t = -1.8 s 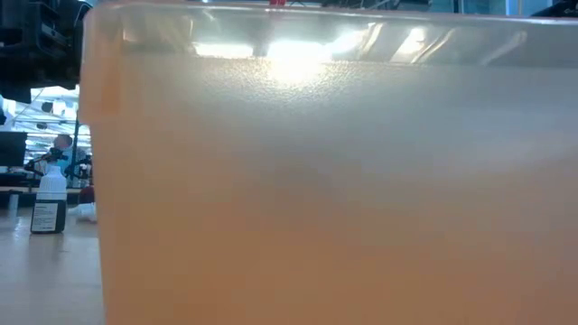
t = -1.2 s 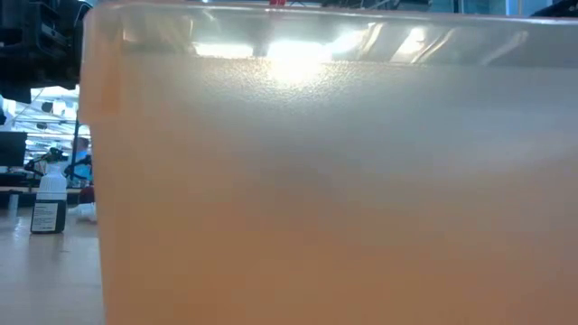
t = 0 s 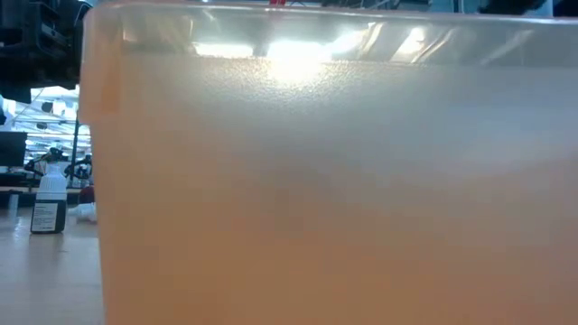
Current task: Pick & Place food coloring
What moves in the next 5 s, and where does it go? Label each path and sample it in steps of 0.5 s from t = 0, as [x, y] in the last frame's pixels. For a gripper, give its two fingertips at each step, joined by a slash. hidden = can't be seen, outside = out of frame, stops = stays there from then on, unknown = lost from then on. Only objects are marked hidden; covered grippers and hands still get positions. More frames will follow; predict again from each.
right gripper: [492, 99]/[524, 104] [489, 118]/[522, 123] [485, 137]/[520, 142] [483, 158]/[519, 162] [488, 172]/[524, 176] [488, 178]/[524, 182] [493, 183]/[524, 188] [498, 185]/[523, 190] [501, 185]/[523, 190] [504, 185]/[526, 190] [504, 167]/[526, 172]

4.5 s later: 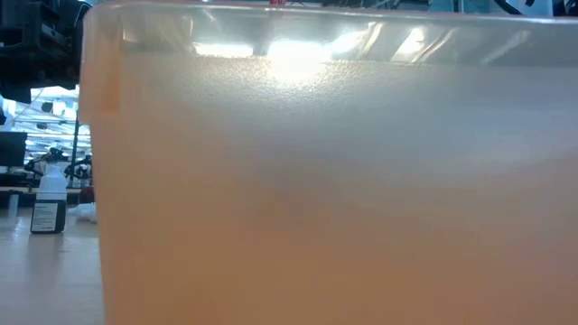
translucent orange plastic bin: [334, 166] [334, 166] [334, 166] [334, 166] [312, 164] [289, 162] [312, 169] [360, 182] stops
right gripper: [504, 185]/[526, 190] [504, 167]/[526, 172] [497, 122]/[519, 126] [463, 116]/[488, 121] [429, 120]/[456, 124] [411, 129]/[438, 133] [403, 132]/[433, 137] [401, 134]/[437, 138] [417, 126]/[453, 131] [434, 119]/[470, 123] [449, 117]/[485, 122]

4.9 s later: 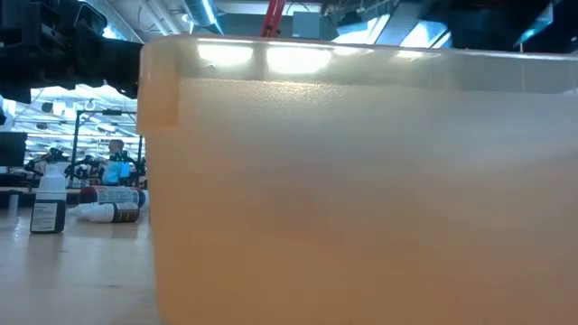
right gripper: [447, 113]/[483, 117] [458, 135]/[492, 140] [470, 158]/[501, 162] [473, 169]/[504, 173] [472, 161]/[498, 166] [470, 153]/[492, 158] [455, 128]/[478, 133] [440, 113]/[462, 117] [433, 109]/[457, 114] [433, 122]/[462, 126] [422, 153]/[454, 158]

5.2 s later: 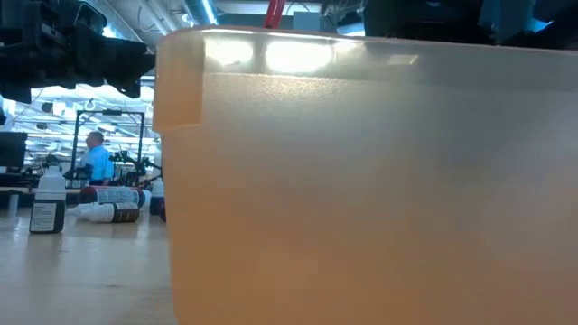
left gripper: [147, 47]/[158, 60] [147, 47]/[158, 60] [147, 47]/[158, 60] [147, 47]/[158, 60] [147, 45]/[159, 61] [147, 44]/[161, 61] [144, 34]/[163, 60] [158, 32]/[178, 60] [198, 44]/[200, 74] [222, 87]/[192, 105] [239, 116]/[201, 125]
right gripper: [420, 158]/[452, 162] [408, 158]/[452, 162] [402, 158]/[452, 162] [433, 111]/[479, 115] [477, 96]/[515, 102] [522, 87]/[551, 96] [525, 82]/[552, 91] [514, 78]/[542, 87] [506, 77]/[533, 86] stops

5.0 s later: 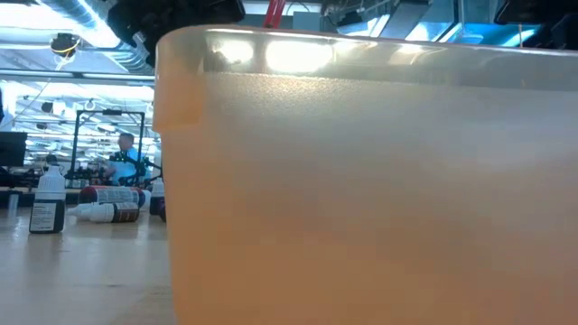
translucent orange plastic bin: [368, 180] [368, 180] [378, 183] [387, 185] [385, 184] [383, 185] [381, 186] stops
left gripper: [239, 116]/[201, 125] [239, 130]/[201, 138] [248, 123]/[215, 130] [269, 109]/[243, 117] [265, 132]/[236, 137] [274, 167]/[243, 170] [280, 181]/[246, 185] [284, 193]/[249, 196] [289, 203]/[251, 206] [287, 204]/[254, 207] [285, 205]/[257, 207]

